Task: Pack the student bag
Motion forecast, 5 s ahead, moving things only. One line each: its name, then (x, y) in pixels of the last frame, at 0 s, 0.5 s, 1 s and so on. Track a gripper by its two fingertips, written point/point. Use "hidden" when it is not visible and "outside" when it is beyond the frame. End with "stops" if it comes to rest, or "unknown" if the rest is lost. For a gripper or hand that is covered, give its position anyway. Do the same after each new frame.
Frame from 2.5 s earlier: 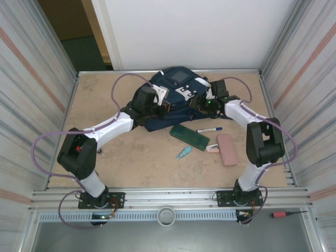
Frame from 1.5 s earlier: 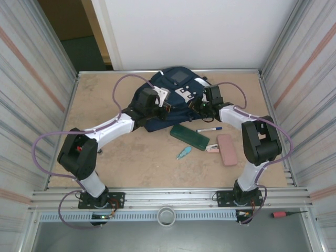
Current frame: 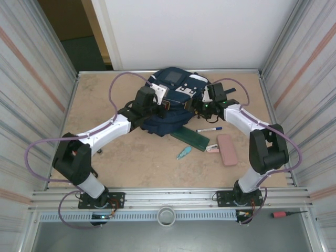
navy backpack: (173, 100) (173, 100) (173, 100) (172, 99) (175, 98) (176, 99) (176, 99) (176, 98) (176, 97) (174, 97) (162, 101)
dark green notebook: (190, 137) (190, 137) (190, 137) (190, 137) (193, 139) (196, 142) (198, 143) (198, 143) (200, 142) stops
white marker with blue cap: (209, 130) (209, 130) (209, 130) (209, 130) (209, 130) (210, 130) (210, 129) (210, 129) (211, 128) (211, 120) (211, 114)
small pink stapler: (213, 149) (213, 149) (213, 149) (213, 149) (213, 152) (215, 156) (216, 159) stops
left gripper: (170, 105)/(169, 109) (170, 105)/(169, 109) (170, 106)/(169, 109) (170, 109)/(168, 113) (155, 107)/(154, 110) (161, 108)/(160, 111) (162, 109)/(161, 112) (156, 109)/(156, 112) (150, 108)/(150, 111) (148, 109)/(147, 112) (142, 117)/(141, 119)
right gripper: (185, 106)/(186, 109) (182, 105)/(187, 111) (180, 104)/(188, 113) (183, 108)/(188, 113) (192, 106)/(197, 112) (185, 110)/(189, 115) (183, 113)/(186, 117) (188, 112)/(190, 116) (193, 110)/(196, 114) (191, 105)/(192, 108) (182, 107)/(183, 110)

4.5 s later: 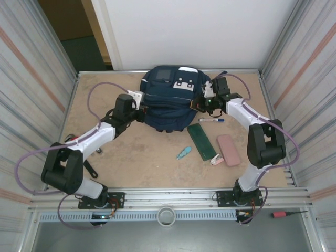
navy backpack: (174, 97) (162, 101) (162, 101) (162, 101) (162, 101) (162, 101) (162, 101) (162, 101) (163, 100) stops
white marker with blue cap: (211, 120) (211, 114) (210, 112) (210, 109) (209, 112) (207, 122) (206, 133) stops
left gripper: (148, 109)/(147, 112) (142, 117)/(141, 119) (144, 117)/(143, 120) (146, 118)/(145, 121) (146, 118)/(145, 121) (146, 119)/(145, 121) (146, 119)/(145, 121) (146, 119)/(145, 121) (145, 117)/(144, 120) (143, 115)/(143, 118) (147, 116)/(147, 120)
right gripper: (191, 105)/(192, 108) (182, 107)/(183, 110) (193, 101)/(201, 106) (202, 97)/(215, 105) (202, 106)/(215, 111) (201, 119)/(215, 120) (197, 129)/(211, 131) (176, 117)/(182, 122) (180, 114)/(184, 119) (184, 112)/(186, 116) (185, 111)/(187, 114)

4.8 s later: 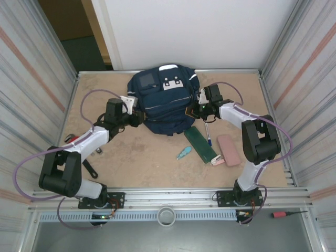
left gripper: (145, 115)/(145, 119) (150, 118)/(149, 121) (154, 120)/(153, 124) (155, 121)/(154, 124) (152, 120)/(151, 124) (145, 114)/(144, 117) (141, 109)/(141, 112) (139, 101)/(138, 104) (144, 99)/(142, 106) (169, 105)/(163, 112) (170, 109)/(167, 113)

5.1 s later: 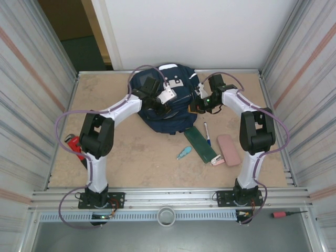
dark green notebook: (201, 144) (201, 144) (201, 144) (201, 144) (202, 143) (187, 123) (173, 106) (163, 99) stops
left gripper: (171, 110)/(168, 113) (165, 101)/(163, 105) (159, 93)/(158, 97) (156, 88)/(154, 92) (156, 88)/(154, 92) (157, 81)/(155, 86) stops
right gripper: (188, 109)/(189, 112) (189, 125)/(196, 126) (190, 140)/(204, 141) (192, 149)/(208, 149) (194, 148)/(210, 148) (180, 127)/(192, 131) (165, 108)/(179, 115) (158, 96)/(172, 106) (167, 101)/(182, 109) (189, 121)/(205, 129) (212, 144)/(232, 152)

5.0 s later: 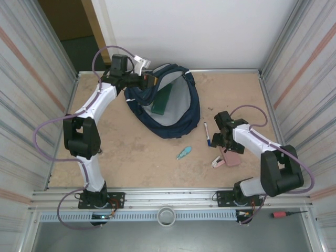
pink pencil case: (229, 150) (232, 150) (234, 148) (233, 139) (230, 128) (230, 128) (205, 115) (182, 104) (174, 98) stops
left gripper: (157, 79)/(156, 84) (157, 79)/(156, 84) (157, 79)/(156, 84) (157, 79)/(156, 84) (157, 79)/(156, 84) (157, 80)/(156, 84) (158, 80)/(156, 85) (158, 80)/(156, 85) (158, 80)/(156, 85) (158, 82)/(157, 87) (158, 86)/(157, 91)
right gripper: (212, 144)/(232, 152) (220, 141)/(239, 150) (225, 138)/(243, 148) (225, 128)/(242, 139) (219, 119)/(239, 129) (219, 125)/(238, 131) (197, 113)/(213, 118) (174, 101)/(189, 107) (166, 93)/(182, 101) (174, 94)/(188, 101) (187, 100)/(197, 106)

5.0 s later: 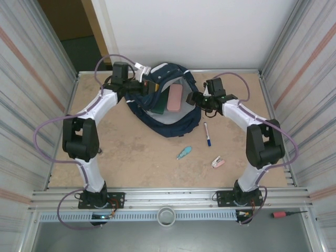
navy backpack: (165, 100) (161, 101) (152, 102) (152, 102) (152, 102) (150, 102) (148, 101) stops
left gripper: (159, 86)/(157, 90) (158, 90)/(157, 95) (167, 89)/(167, 95) (126, 99)/(129, 106) (129, 104)/(131, 109) (129, 107)/(132, 111) (129, 109)/(132, 114) (129, 112)/(132, 116) (131, 114)/(134, 118) stops
right gripper: (187, 100)/(198, 106) (187, 100)/(197, 106) (199, 95)/(212, 103) (160, 112)/(167, 118) (169, 111)/(174, 117) (171, 112)/(175, 117) (172, 113)/(176, 118) (171, 115)/(175, 119) (153, 121)/(157, 126) (140, 126)/(145, 131) (139, 127)/(143, 131)

